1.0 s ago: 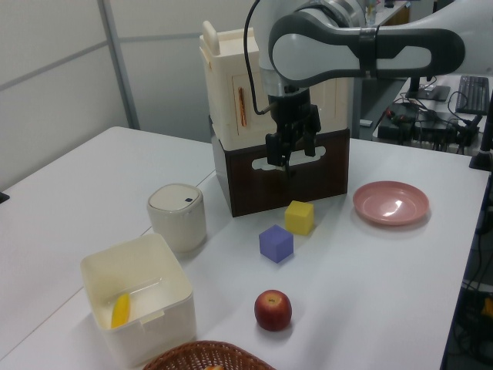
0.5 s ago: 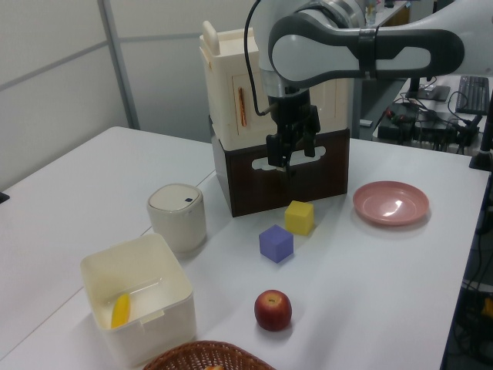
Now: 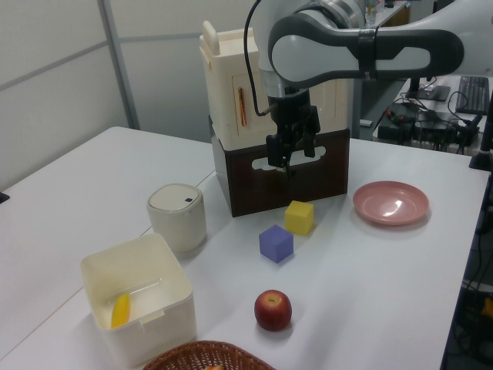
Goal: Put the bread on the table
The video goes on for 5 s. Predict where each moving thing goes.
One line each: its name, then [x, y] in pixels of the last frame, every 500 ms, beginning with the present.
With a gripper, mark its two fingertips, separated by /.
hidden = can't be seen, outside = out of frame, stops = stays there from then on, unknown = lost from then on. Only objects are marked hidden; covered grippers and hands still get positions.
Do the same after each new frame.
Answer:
gripper: [310, 158]/[288, 180] [310, 159]/[287, 181] [305, 163]/[283, 185] [295, 173]/[275, 195] [288, 188]/[269, 210] [270, 224]/[253, 251] [261, 302]/[244, 337] [271, 362]/outside outside outside outside

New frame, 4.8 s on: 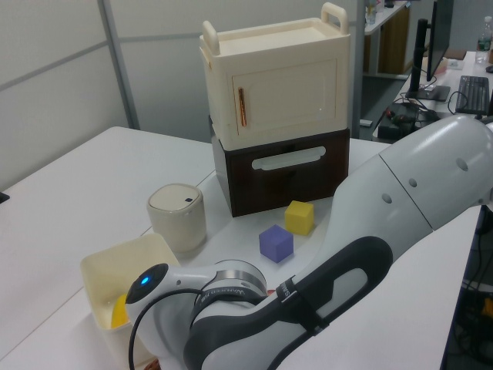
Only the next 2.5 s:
golden bread piece: hidden [271, 368] [273, 325] [283, 265] [296, 274] [300, 289]
gripper: outside outside [276, 313]/[270, 329] [294, 251]/[287, 265] [301, 213]/[287, 238] [296, 187]/[279, 214]

